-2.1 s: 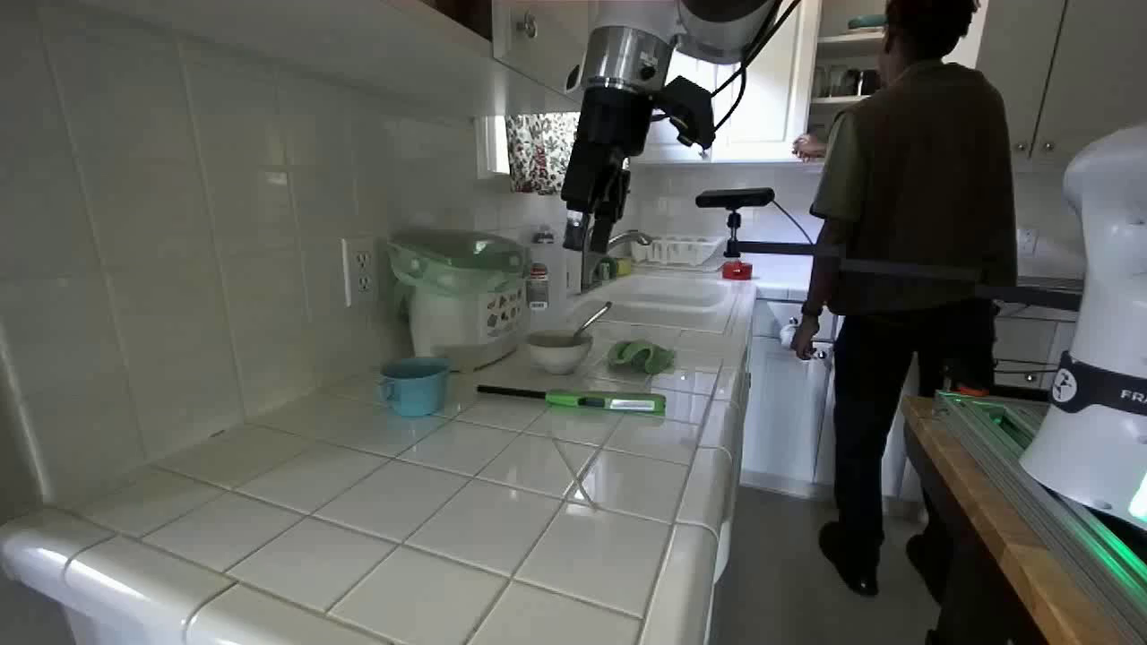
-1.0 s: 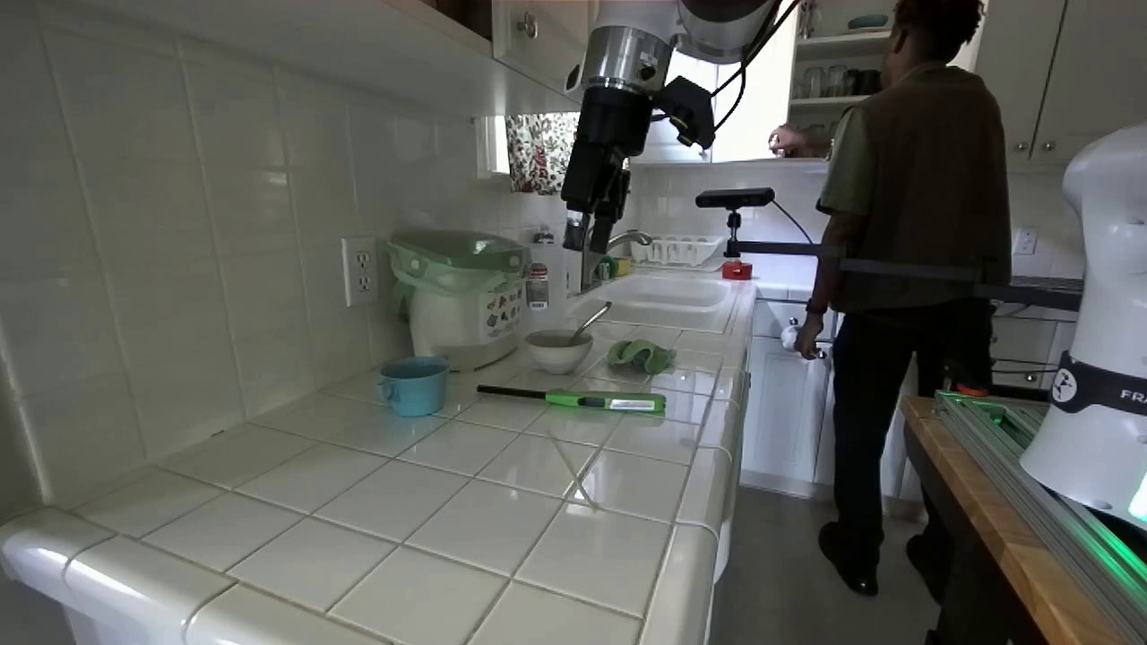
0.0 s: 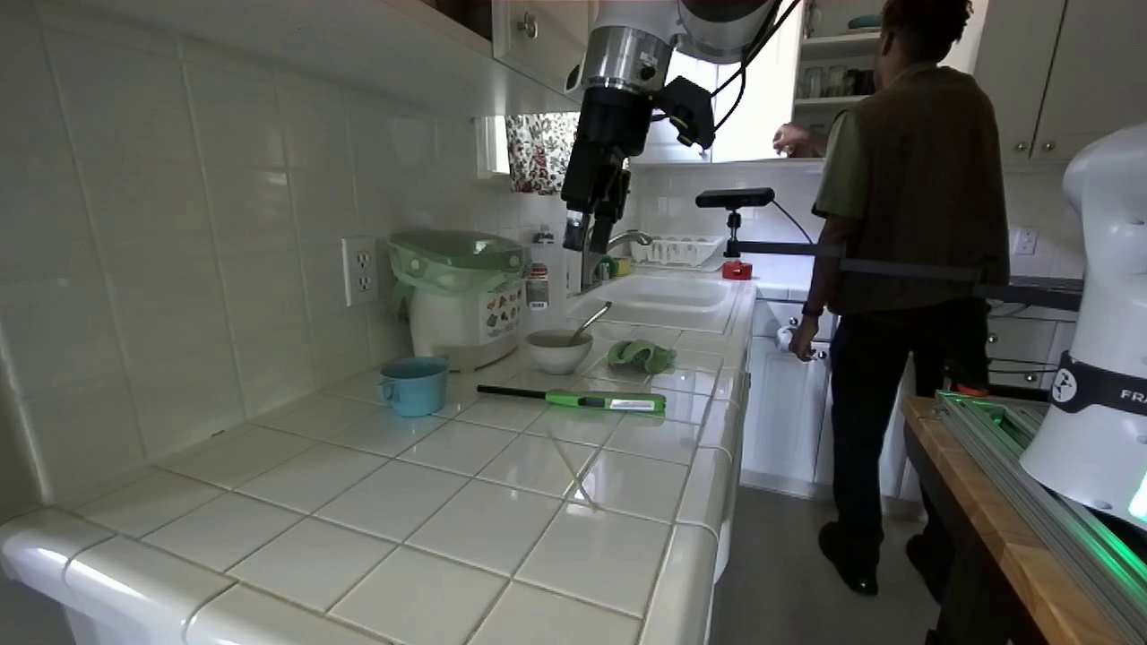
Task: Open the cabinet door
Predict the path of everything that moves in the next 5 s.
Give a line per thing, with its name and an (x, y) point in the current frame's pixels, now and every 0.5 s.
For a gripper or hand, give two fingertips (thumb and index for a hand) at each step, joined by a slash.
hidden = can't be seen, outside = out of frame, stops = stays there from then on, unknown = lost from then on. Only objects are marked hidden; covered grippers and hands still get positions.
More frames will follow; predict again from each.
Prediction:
human hand on the right: (778, 149)/(774, 140) (798, 131)/(794, 120) outside outside outside outside (798, 86)/(790, 77) (789, 86)/(781, 75) (792, 73)/(787, 61) (801, 37)/(804, 21) (800, 40)/(800, 26)
gripper: (596, 252)/(574, 251) (596, 252)/(574, 251) (596, 252)/(574, 251) (596, 252)/(574, 251) (596, 252)/(574, 251) (596, 252)/(574, 251) (596, 252)/(574, 251) (596, 252)/(574, 251) (596, 253)/(574, 251) (596, 253)/(574, 251) (580, 234)/(557, 233)

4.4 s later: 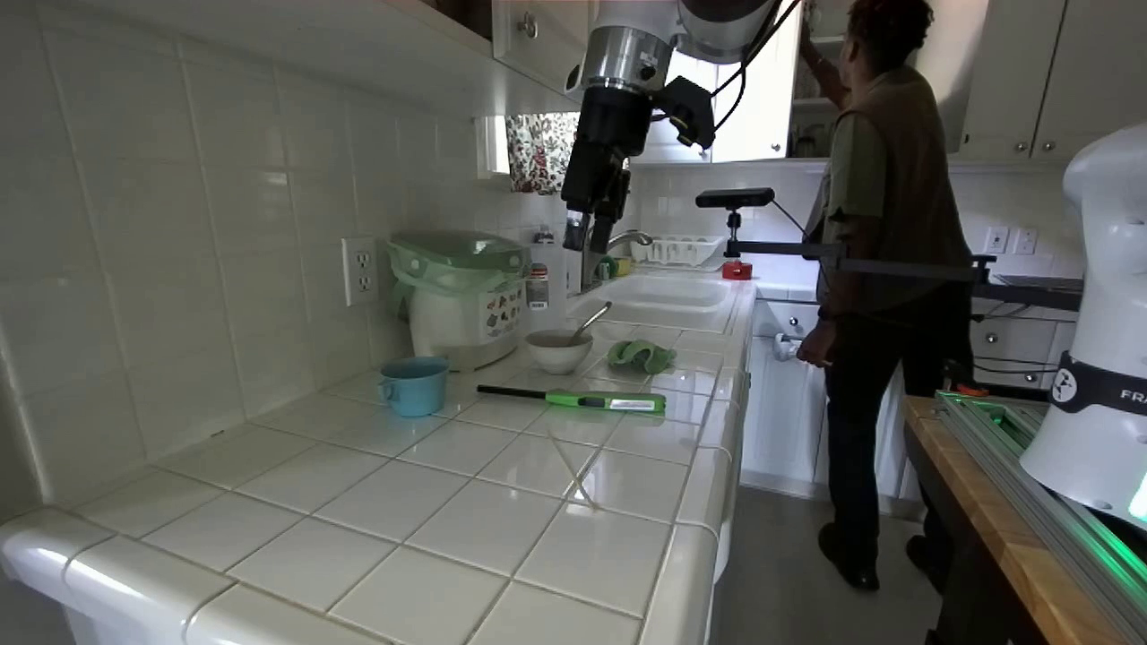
human hand on the right: (801, 36)/(805, 20) (800, 39)/(800, 25) (799, 43)/(796, 30) (802, 40)/(798, 28) (802, 42)/(798, 29) (796, 114)/(790, 106) (794, 147)/(787, 140) (793, 144)/(785, 137) (791, 127)/(784, 119) (790, 125)/(783, 116) outside
gripper: (596, 252)/(574, 251) (587, 241)/(565, 241) (579, 238)/(556, 238) (578, 238)/(556, 238) (578, 238)/(556, 238) (577, 227)/(555, 224) (627, 118)/(618, 97) (602, 46)/(578, 22) (586, 13)/outside (586, 5)/outside outside

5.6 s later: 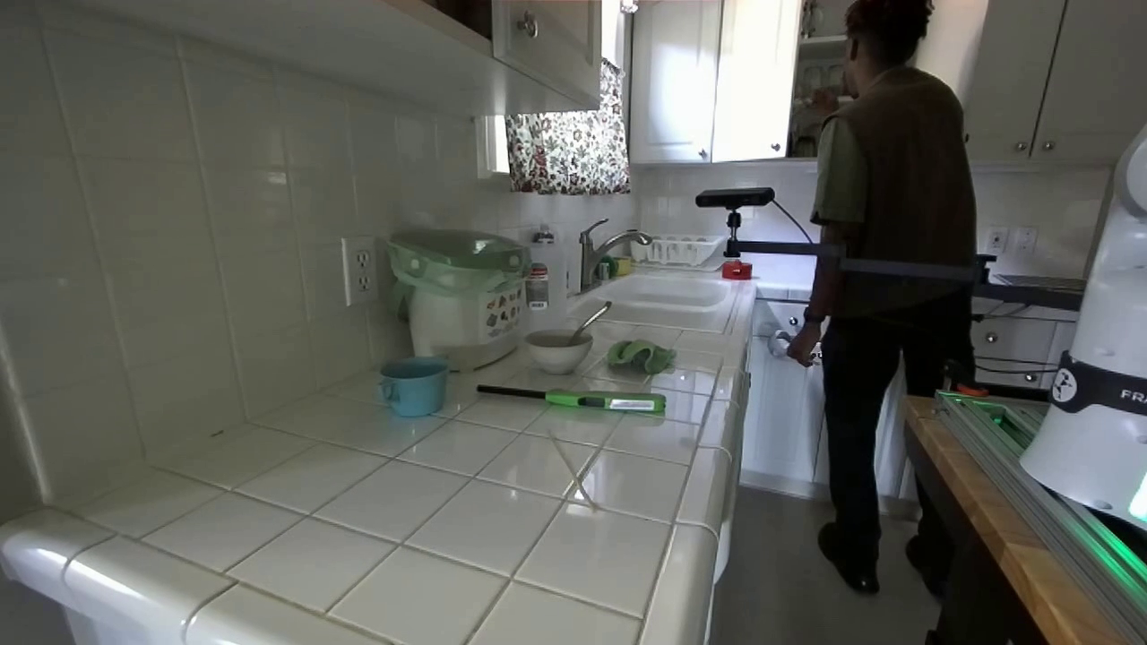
human hand on the left: (790, 349)/(799, 364) (793, 352)/(803, 367) (796, 354)/(807, 370) (796, 353)/(806, 370) (791, 348)/(800, 363) (792, 344)/(801, 359) (796, 350)/(806, 365) (800, 355)/(811, 371) (806, 355)/(816, 371) (817, 347)/(825, 363) (887, 337)/(894, 353)
human hand on the right: (814, 106)/(812, 95) (806, 131)/(803, 120) (799, 156)/(794, 146) (798, 165)/(790, 156) outside outside outside outside (814, 152)/(814, 142) outside outside

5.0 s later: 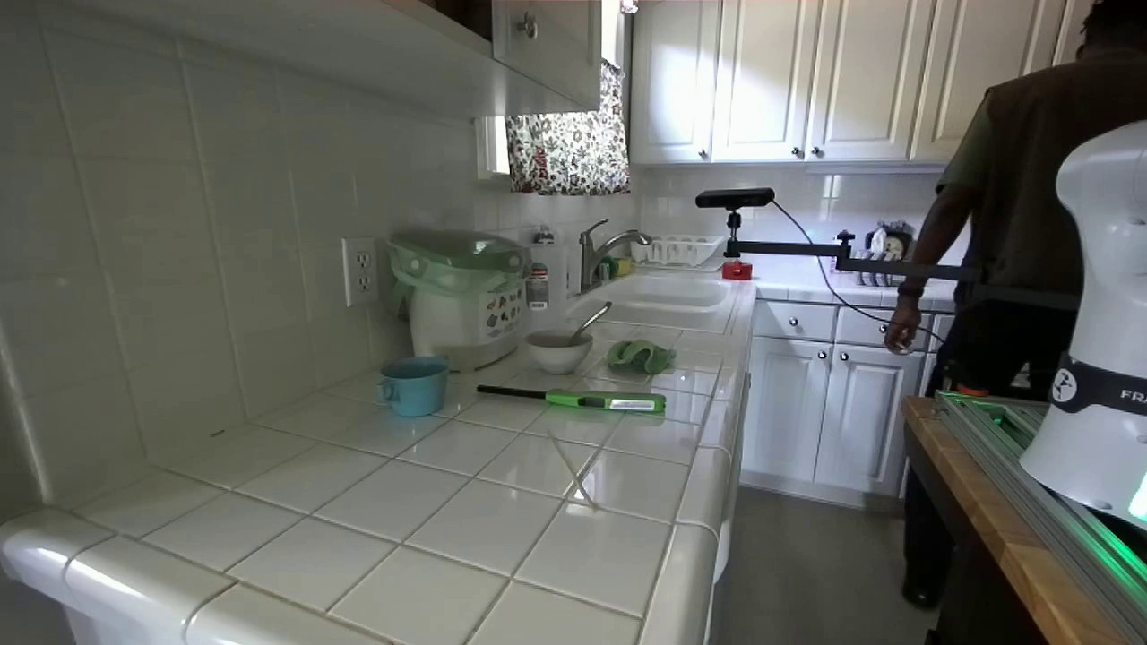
white cabinet door with knob: (545, 39) (545, 39) (545, 39) (548, 39) (557, 39) (578, 39) (603, 39) (628, 39) (646, 40) (662, 42) (679, 43)
human hand on the left: (887, 337)/(894, 353) (937, 358)/(952, 374) outside outside outside outside outside outside outside outside outside

